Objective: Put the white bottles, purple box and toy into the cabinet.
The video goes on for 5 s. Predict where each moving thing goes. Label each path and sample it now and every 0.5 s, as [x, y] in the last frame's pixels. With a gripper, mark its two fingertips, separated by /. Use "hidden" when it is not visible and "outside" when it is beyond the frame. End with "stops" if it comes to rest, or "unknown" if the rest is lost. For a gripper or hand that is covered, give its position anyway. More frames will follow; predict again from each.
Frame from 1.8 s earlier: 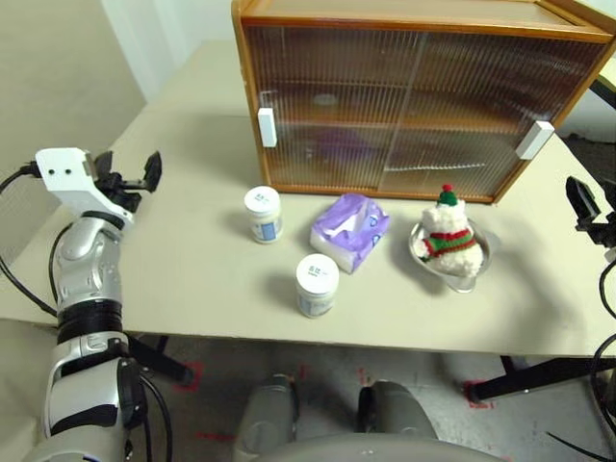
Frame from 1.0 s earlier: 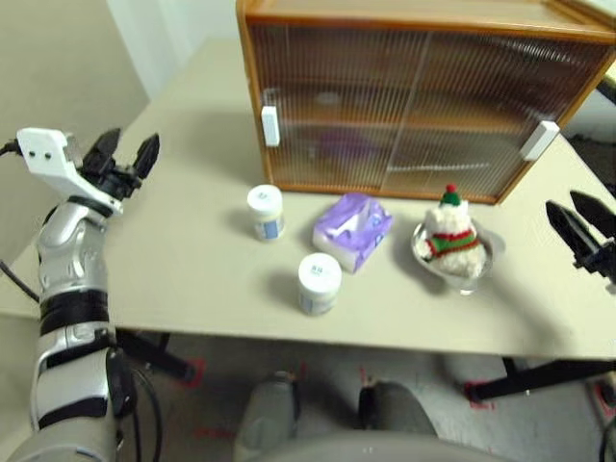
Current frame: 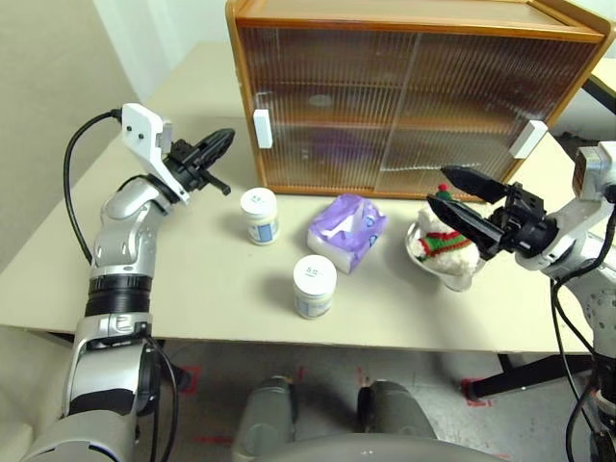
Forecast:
ribbed glass sliding door: [326, 109] [325, 109] [330, 109] [350, 109] [382, 110] [396, 110] [392, 109] [391, 109] [390, 108] [419, 108] [432, 108]
white bottle with blue label: [260, 217] [260, 217] [262, 216] [262, 216] [262, 214] [259, 215] [253, 217] [252, 217] [250, 217] [248, 218] [245, 219]
purple tissue pack: [346, 232] [346, 232] [348, 231] [348, 232] [349, 231] [345, 229] [339, 229] [338, 229] [337, 228] [335, 228] [332, 228]
left gripper: [231, 129]/[234, 133] [241, 124]/[244, 128] [253, 119]/[256, 124] [276, 115]/[279, 119] [306, 111]/[309, 116] [336, 114]/[339, 118] [349, 116]/[352, 120] [334, 116]/[337, 120] [319, 116]/[322, 120] [345, 114]/[347, 118] [357, 114]/[360, 117]
right gripper: [427, 196]/[441, 168] [411, 194]/[426, 166] [404, 188]/[420, 160] [402, 185]/[418, 156] [400, 185]/[417, 154] [394, 186]/[411, 156] [390, 186]/[408, 157] [389, 186]/[408, 157] [389, 187]/[407, 158] [391, 190]/[411, 162] [391, 191]/[414, 165]

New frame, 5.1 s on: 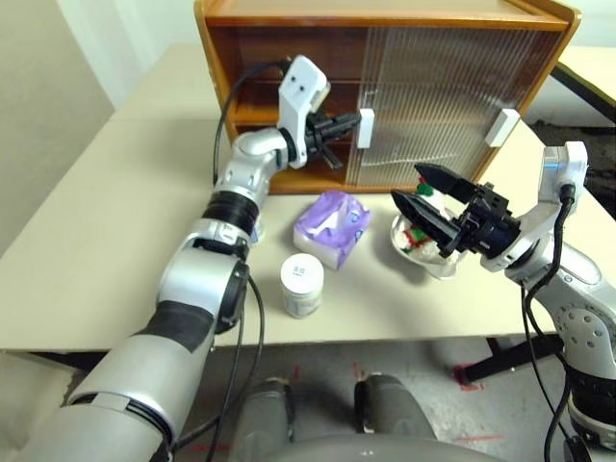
ribbed glass sliding door: [433, 108] [409, 104] [456, 112] [454, 113] [457, 113] [458, 113] [456, 112] [447, 111] [437, 109] [431, 105] [433, 97]
white bottle with blue label: [244, 219] [227, 220] [258, 214] [258, 215] [260, 214] [261, 213] [268, 203] [284, 182] [300, 161] [304, 155] [300, 147]
white bottle with blue label: [302, 286] [289, 286] [313, 282] [313, 282] [314, 282] [314, 282] [314, 282] [309, 283] [304, 285] [300, 286] [299, 285]
purple tissue pack: [331, 228] [317, 227] [345, 228] [344, 229] [346, 229] [346, 229] [345, 229] [340, 229] [334, 228] [330, 227] [329, 224]
left gripper: [358, 114]/[361, 117] [241, 84]/[264, 119] [189, 170]/[218, 199] [215, 203]/[241, 233] [244, 213]/[269, 242] [253, 215]/[276, 238] [265, 208]/[286, 227] [279, 189]/[300, 206] [294, 170]/[314, 185] [296, 166]/[316, 178] [291, 161]/[312, 171]
right gripper: [391, 192]/[414, 166] [394, 199]/[412, 170] [369, 221]/[383, 190] [363, 226]/[377, 196] [363, 223]/[378, 193] [364, 221]/[379, 191] [365, 217]/[382, 188] [367, 211]/[389, 185] [369, 205]/[396, 182] [367, 203]/[396, 184] [370, 201]/[402, 184]

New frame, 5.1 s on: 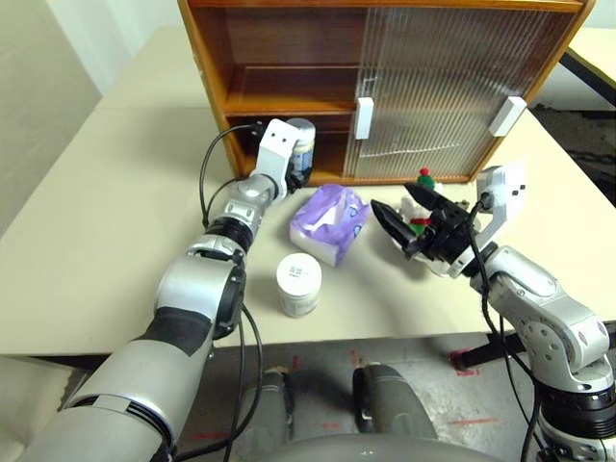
ribbed glass sliding door: [434, 95] [423, 89] [421, 88] [421, 88] [420, 89] [420, 91] [425, 94] [419, 94] [404, 94] [407, 96] [401, 95]
white bottle with blue label: [298, 285] [292, 286] [289, 286] [289, 286] [289, 284] [290, 283] [295, 282] [292, 283] [284, 285] stops
purple tissue pack: [329, 223] [321, 221] [319, 221] [319, 221] [319, 221] [319, 221] [323, 222] [320, 222] [311, 223] stops
left gripper: [290, 160]/[311, 169] [293, 157]/[315, 166] [289, 153]/[314, 162] [272, 155]/[311, 168] [270, 156]/[299, 167] [271, 157]/[286, 163] [281, 141]/[287, 144] [286, 149]/[291, 153] [301, 142]/[307, 145] [291, 144]/[296, 148] [283, 143]/[288, 146]
right gripper: [372, 200]/[404, 184] [373, 200]/[407, 184] [372, 196]/[406, 180] [364, 194]/[395, 176] [358, 196]/[389, 176] [355, 197]/[385, 176] [348, 199]/[377, 177] [352, 201]/[383, 180] [354, 202]/[384, 182] stops

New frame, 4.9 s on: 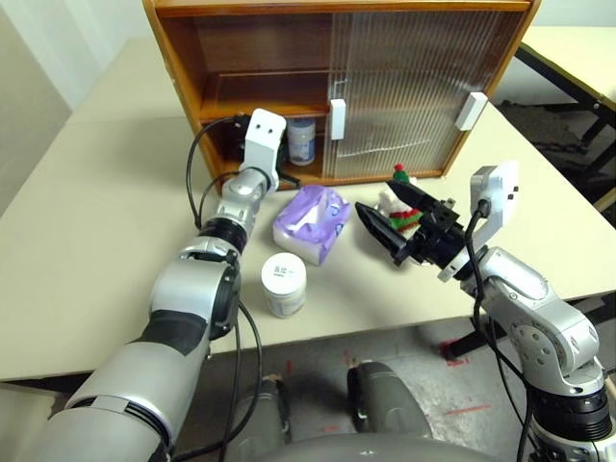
ribbed glass sliding door: [404, 95] [391, 93] [370, 91] [383, 90] [415, 94] [453, 101] [451, 102] [442, 103] [437, 105] [434, 106] [430, 108]
white bottle with blue label: [301, 140] [295, 139] [280, 139] [289, 137] [313, 136] [343, 138] [342, 139] [335, 139] [332, 142] stops
white bottle with blue label: [284, 285] [277, 288] [265, 292] [271, 290] [288, 285] [309, 280] [309, 281] [304, 283] [302, 284] [302, 289] [295, 281]
purple tissue pack: [311, 223] [303, 224] [290, 225] [298, 224] [317, 223] [341, 223] [341, 224] [336, 224] [333, 226] stops
left gripper: [282, 143]/[287, 147] [288, 139]/[293, 143] [279, 144]/[285, 148] [261, 140]/[265, 144] [235, 165]/[246, 187] [241, 243]/[242, 291] [290, 262]/[289, 315] [303, 267]/[305, 314] [305, 270]/[305, 321] [303, 281]/[300, 323] [295, 277]/[295, 315]
right gripper: [355, 202]/[387, 182] [359, 213]/[393, 192] [359, 208]/[393, 187] [359, 209]/[388, 186] [374, 234]/[392, 202] [379, 248]/[389, 213] [382, 253]/[392, 217] [386, 277]/[388, 230] [387, 287]/[385, 235] [385, 291]/[382, 238] [381, 296]/[378, 243]

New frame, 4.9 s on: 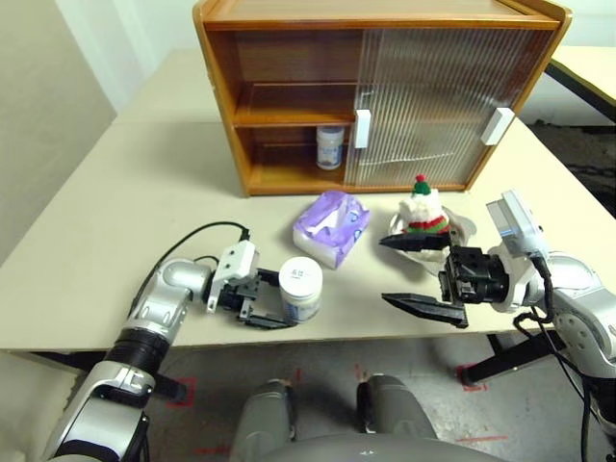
ribbed glass sliding door: [430, 108] [428, 108] [433, 108] [433, 108] [432, 106] [434, 102] [437, 98] stops
white bottle with blue label: [300, 290] [274, 245] [296, 184] [301, 157] [297, 153] [292, 147] [289, 144] [289, 142] [290, 141] [294, 141] [295, 142]
left gripper: [300, 284]/[297, 323] [274, 249]/[284, 282] [289, 192]/[305, 217] [291, 169]/[310, 186] [288, 167]/[307, 179] [283, 162]/[304, 172] [281, 159]/[303, 169] [280, 157]/[303, 167] [270, 156]/[306, 167] [267, 160]/[307, 174] [271, 173]/[308, 186]
right gripper: [382, 295]/[379, 243] [376, 296]/[375, 244] [366, 275]/[373, 227] [362, 266]/[372, 220] [362, 260]/[374, 216] [363, 245]/[379, 206] [366, 231]/[387, 197] [368, 226]/[391, 194] [366, 224]/[389, 192] [364, 222]/[385, 190] [364, 223]/[384, 189]

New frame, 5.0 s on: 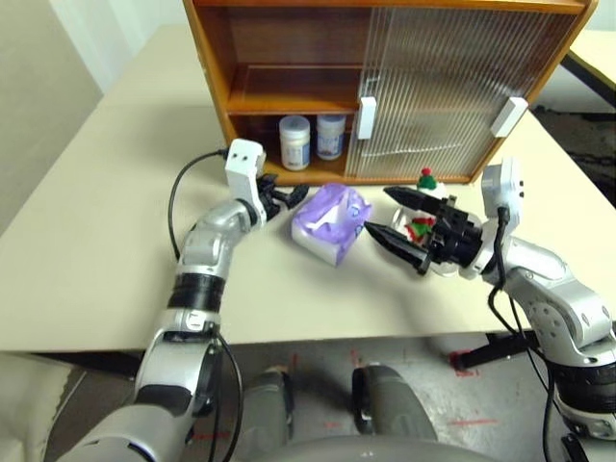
ribbed glass sliding door: [439, 95] [435, 98] [431, 102] [433, 105] [432, 104] [428, 104] [425, 104] [417, 102] [419, 103] stops
white bottle with blue label: [330, 135] [329, 137] [328, 140] [331, 142] [330, 142] [327, 142] stops
white bottle with blue label: [295, 142] [295, 145] [295, 149] [297, 150] [296, 150] [293, 150] [292, 150] [285, 151] [287, 151] stops
purple tissue pack: [331, 222] [331, 223] [328, 224] [319, 174] [311, 110] [301, 80] [300, 70] [299, 92] [301, 92] [304, 90] [306, 86]
left gripper: [271, 173]/[308, 186] [314, 203]/[307, 216] [305, 216]/[301, 225] [291, 174]/[289, 181] [279, 115]/[278, 124] [272, 88]/[275, 99] [273, 74]/[280, 89] [276, 40]/[273, 90] [287, 87]/[287, 106] [296, 105]/[299, 110] [306, 103]/[309, 108]
right gripper: [364, 223]/[384, 189] [372, 239]/[388, 200] [373, 241]/[388, 202] [364, 221]/[383, 186] [363, 186]/[387, 156] [370, 163]/[395, 134] [370, 160]/[396, 131] [370, 170]/[396, 141] stops

